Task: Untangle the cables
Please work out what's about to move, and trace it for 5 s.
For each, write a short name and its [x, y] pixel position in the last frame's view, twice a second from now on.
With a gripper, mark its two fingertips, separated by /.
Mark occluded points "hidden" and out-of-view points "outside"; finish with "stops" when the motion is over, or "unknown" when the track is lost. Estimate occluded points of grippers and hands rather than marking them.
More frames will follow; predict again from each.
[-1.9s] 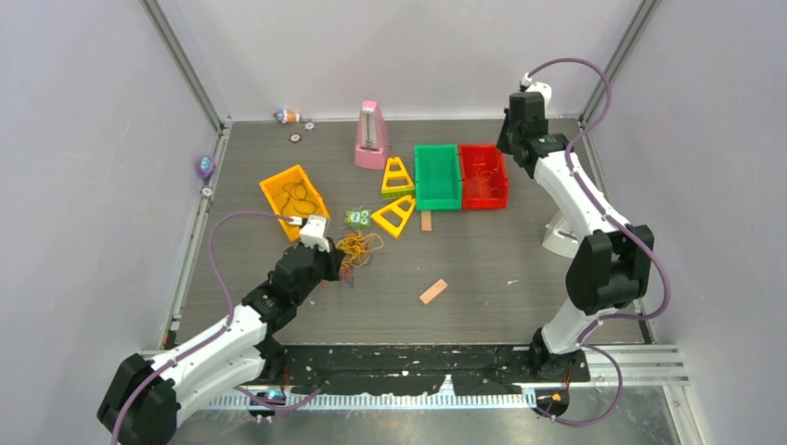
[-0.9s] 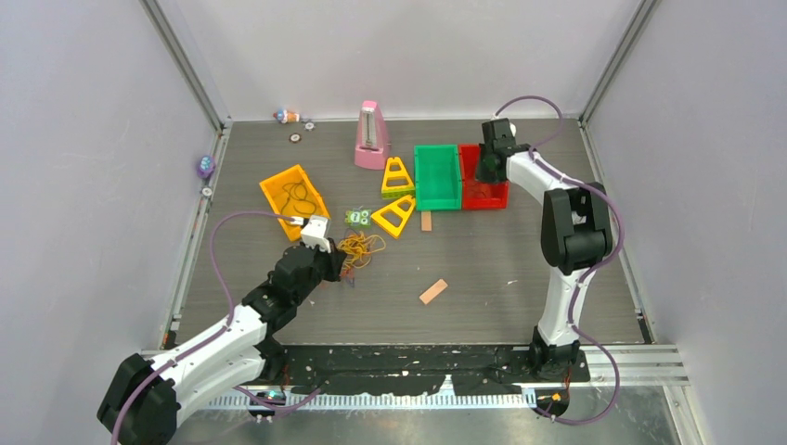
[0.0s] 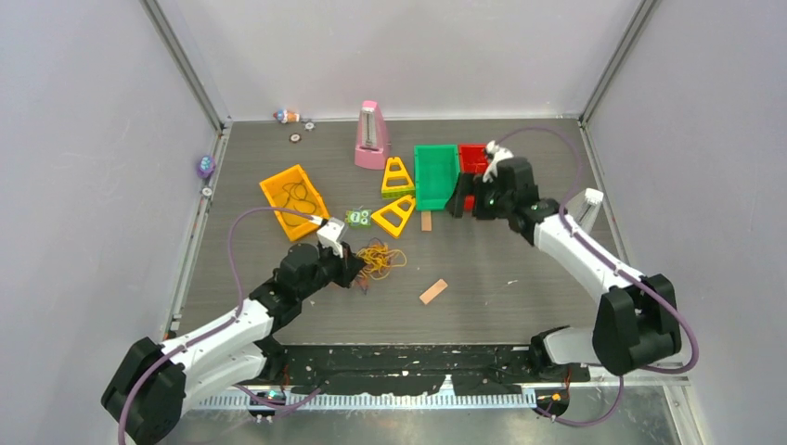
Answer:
tangled cable bundle: [379, 262] [391, 274] [392, 275] [386, 268] [383, 263] [366, 257] [352, 252] [366, 259] [385, 270] [388, 274] [411, 277]
yellow cable: [381, 258] [393, 272] [393, 274] [388, 266] [385, 261] [367, 251] [354, 247] [368, 255] [388, 267] [391, 271] [412, 271]
yellow cable: [378, 259] [391, 273] [391, 274] [385, 267] [383, 261] [364, 251] [350, 248] [365, 256] [385, 267] [387, 271] [409, 271]
robot's left gripper: [365, 260]/[366, 260] [379, 269]/[380, 269] [383, 270]/[384, 271] [376, 263]/[377, 263] [371, 257]/[372, 258] [349, 250]/[350, 251] [324, 247]/[328, 247] [356, 253]/[359, 254] [375, 262]/[377, 263] [377, 263]/[379, 265] [362, 254]/[386, 272]
robot's right gripper: [446, 207]/[477, 207] [409, 265]/[430, 247] [401, 269]/[413, 254] [400, 267]/[410, 254] [406, 262]/[407, 261] [432, 235]/[433, 234] [475, 234]/[476, 234] [439, 250]/[440, 250] [402, 271]/[419, 255] [403, 268]/[405, 265] [416, 254]/[416, 254]

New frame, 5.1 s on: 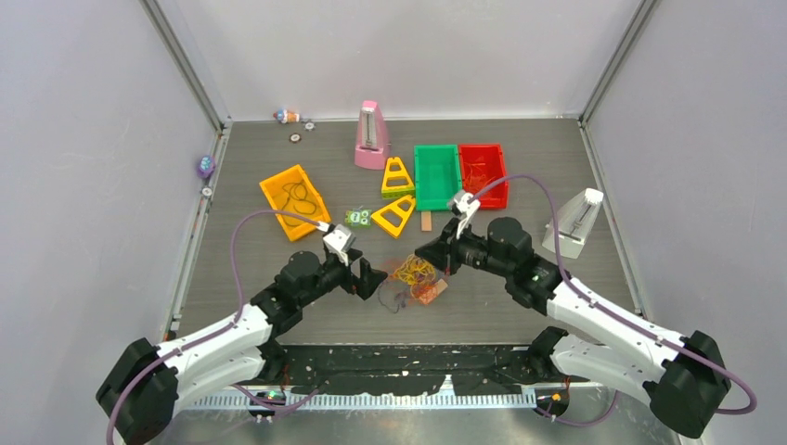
tangled cable bundle: [413, 278] [408, 277] [414, 291] [429, 265] [418, 254] [420, 258] [437, 269] [437, 270] [435, 269] [419, 261] [386, 249]
yellow cable: [414, 270] [410, 268] [415, 287] [422, 239] [447, 186] [466, 216] [458, 274] [481, 297] [476, 296] [476, 279] [487, 251]
yellow cable: [412, 270] [407, 269] [413, 290] [420, 260] [410, 238] [425, 252] [441, 268] [439, 270] [436, 270] [422, 261] [393, 244]
robot's left gripper: [362, 253]/[386, 272] [372, 250]/[394, 273] [409, 257]/[420, 273] [412, 264]/[413, 265] [381, 254]/[382, 254] [354, 251]/[367, 253] [385, 257]/[406, 271] [409, 258]/[428, 274] [416, 268]/[417, 269] [398, 261]/[399, 261] [318, 240]/[319, 239]
robot's right gripper: [416, 251]/[417, 250] [417, 251]/[418, 251] [413, 251]/[413, 250] [435, 189]/[436, 188] [492, 132]/[493, 132] [507, 165]/[509, 165] [486, 238]/[522, 240] [467, 271]/[498, 268] [452, 307]/[478, 303] [470, 306]/[471, 306] [539, 255]/[540, 255]

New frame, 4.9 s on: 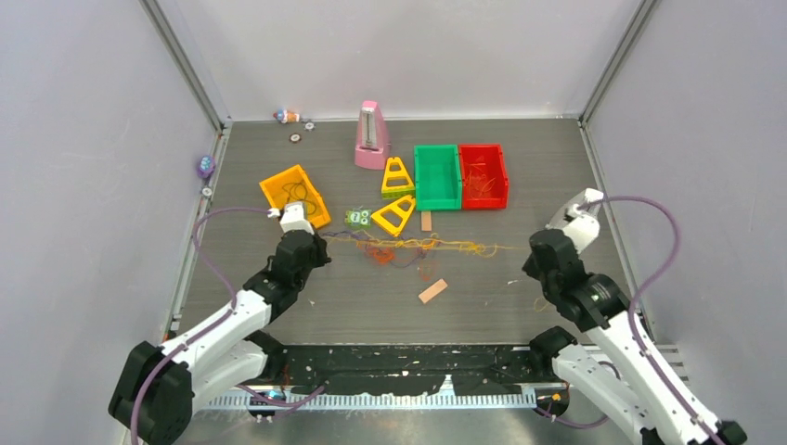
tangled cable bundle: [391, 250] [339, 246] [350, 248] [352, 248] [352, 248] [352, 248] [352, 248] [353, 248] [369, 254] [386, 260] [394, 263]
yellow cable: [480, 252] [551, 240] [477, 192] [452, 146] [430, 143] [441, 166] [443, 176] stops
yellow cable: [400, 245] [335, 241] [349, 245] [350, 246] [350, 246] [350, 246] [350, 246] [352, 246] [370, 252] [389, 258] [397, 261]
robot's left gripper: [322, 240]/[323, 240] [307, 243]/[307, 243] [343, 237]/[344, 237] [347, 237]/[348, 237] [348, 237]/[349, 237] [349, 238]/[350, 238] [349, 238]/[350, 238] [356, 242]/[357, 242] [376, 252]/[377, 253] [379, 245]/[380, 246] [374, 246]/[375, 246]
robot's right gripper: [534, 255]/[535, 255] [544, 244]/[545, 245] [474, 189]/[475, 189] [440, 144]/[441, 144] [420, 149]/[420, 149] [438, 185]/[438, 185] [439, 188]/[446, 189] [439, 179]/[462, 181] [447, 231]/[467, 228] [447, 241]/[465, 236] [413, 255]/[429, 243]

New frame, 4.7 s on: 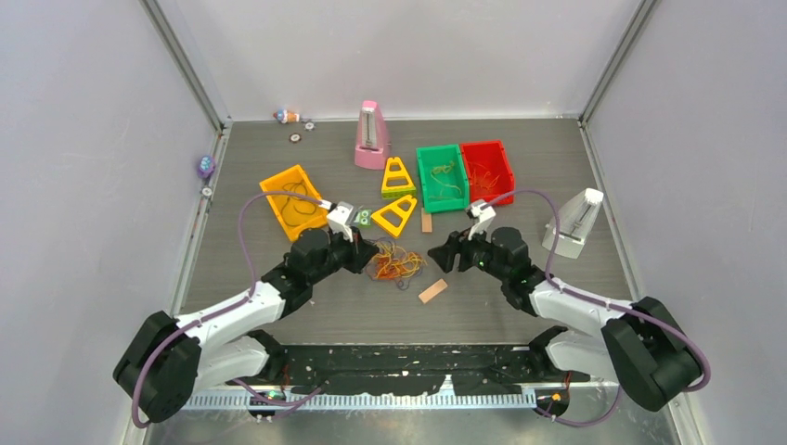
tangled cable bundle: [395, 263] [393, 264] [391, 264] [393, 262] [405, 255] [421, 249] [424, 251] [417, 255] stops
yellow cable: [398, 261] [396, 261] [394, 262] [396, 260] [405, 251] [406, 243] [401, 245] [407, 251] [411, 252] stops
robot's left gripper: [377, 247]/[378, 247] [373, 246]/[374, 246] [372, 245]/[373, 245] [369, 241]/[370, 242] [332, 234]/[333, 234] [303, 232]/[304, 232] [289, 237]/[290, 237] [337, 236]/[353, 240] [355, 239]/[384, 254] [376, 241]/[398, 252] [364, 253]/[387, 263]
robot's right gripper: [429, 251]/[446, 243] [406, 258]/[421, 245] [402, 259]/[416, 250] [410, 260]/[411, 260] [454, 235]/[455, 234] [475, 229]/[476, 229] [486, 227]/[487, 227] [467, 231]/[468, 231] [457, 231]/[459, 231] stops

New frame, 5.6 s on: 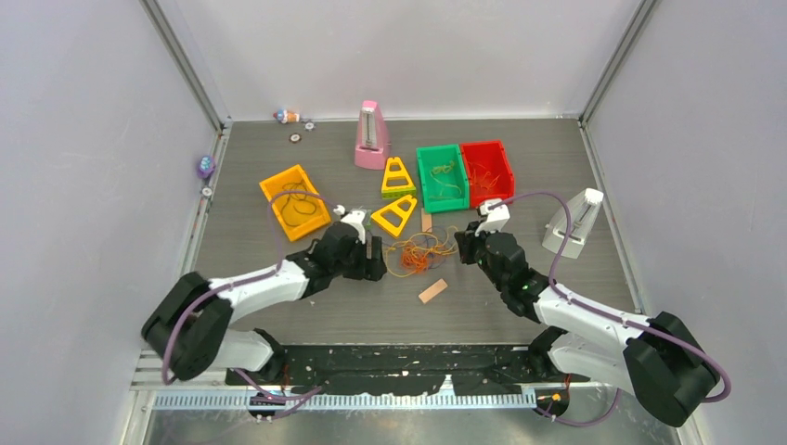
tangled cable bundle: [418, 256] [422, 254] [459, 248] [455, 248] [457, 249] [446, 252] [436, 254] [424, 259] [416, 269] [416, 271] [440, 262]
yellow cable: [416, 252] [417, 249] [446, 247] [445, 247] [451, 247] [441, 248] [431, 248] [419, 252] [403, 266] [394, 272] [362, 259]
robot's left gripper: [361, 264]/[386, 267] [370, 259]/[371, 259] [318, 252]/[319, 251] [373, 264]/[399, 265] [429, 254]/[451, 251] [448, 257]/[449, 256] [390, 249]/[391, 249] [375, 260]/[376, 260] [378, 263]/[378, 264] [373, 280]/[374, 281] [344, 265]/[345, 265]
robot's right gripper: [457, 234]/[458, 234] [472, 233]/[473, 233] [516, 231]/[517, 231] [487, 231]/[489, 231] [486, 230]/[488, 230] [489, 229]/[490, 230] [505, 228]/[506, 229] [477, 230]/[505, 233] [426, 250]/[450, 235] [397, 268]/[417, 251] [425, 260]/[439, 253]

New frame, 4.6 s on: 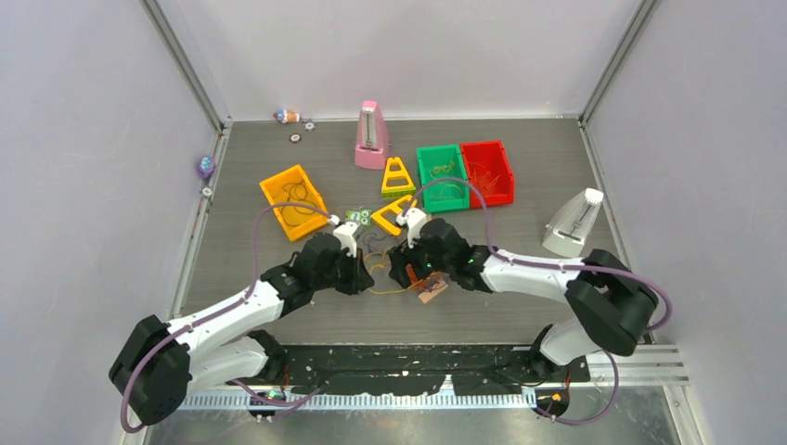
tangled cable bundle: [416, 272] [450, 258] [464, 252] stops
yellow cable: [391, 273] [350, 253] [330, 246] [354, 226] [350, 250] [391, 261] [391, 264] [397, 263] [430, 204] [441, 174] [442, 176]
robot's left gripper: [372, 280]/[373, 280] [321, 249]/[322, 249] [280, 225]/[281, 225] [329, 206]/[330, 206] [345, 214]/[346, 214] [362, 225]/[363, 226] [364, 223]/[365, 224] [328, 224]/[357, 231] [330, 266]/[360, 269] [327, 247]/[358, 252] [330, 245]/[360, 252]
robot's right gripper: [393, 273]/[414, 255] [446, 246]/[464, 242] [480, 239]/[507, 245] [454, 237]/[483, 235] [416, 239]/[435, 219] [366, 254]/[381, 226] [351, 256]/[355, 249] [375, 243]/[375, 242] [426, 191]/[427, 191] [433, 149]/[434, 149] [427, 136]/[428, 136]

